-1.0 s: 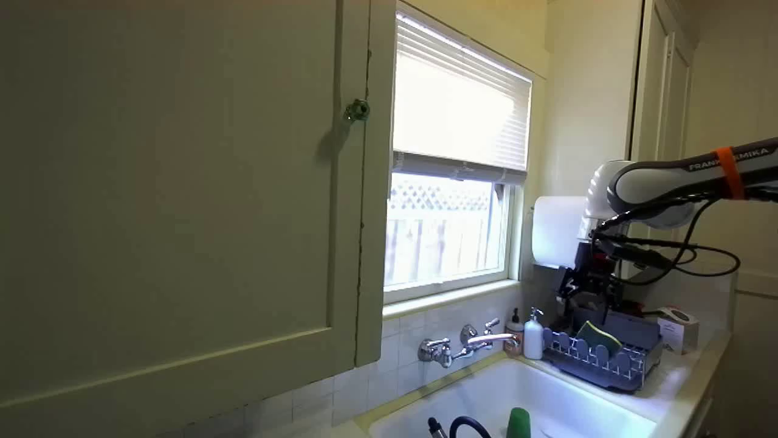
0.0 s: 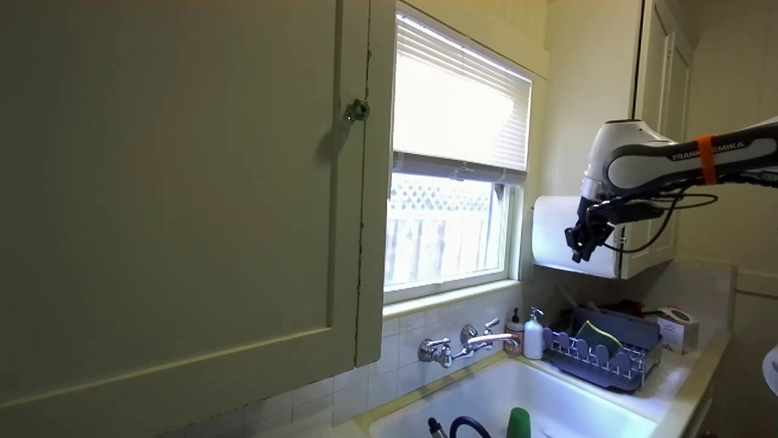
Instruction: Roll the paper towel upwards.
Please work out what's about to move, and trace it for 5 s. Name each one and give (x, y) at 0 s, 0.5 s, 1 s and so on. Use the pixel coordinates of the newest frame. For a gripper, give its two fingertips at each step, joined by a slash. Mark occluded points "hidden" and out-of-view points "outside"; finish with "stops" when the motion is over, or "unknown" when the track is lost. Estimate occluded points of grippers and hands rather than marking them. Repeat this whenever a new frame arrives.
gripper: (588, 260)/(580, 263) (579, 216)/(579, 216) (577, 212)/(577, 212) (590, 203)/(589, 203) (589, 202)/(589, 202) (591, 205)/(591, 206) (595, 206)/(595, 206) (598, 204)/(598, 204) (600, 197)/(600, 198) (602, 195)/(602, 195) (603, 181)/(599, 186)

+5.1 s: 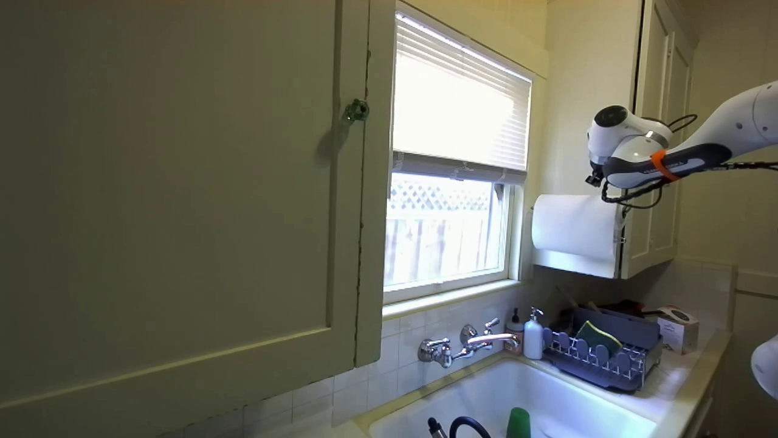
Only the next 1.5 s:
gripper: (604, 175)/(597, 183) (613, 162)/(591, 177) (636, 174)/(607, 182) (637, 175)/(608, 182)

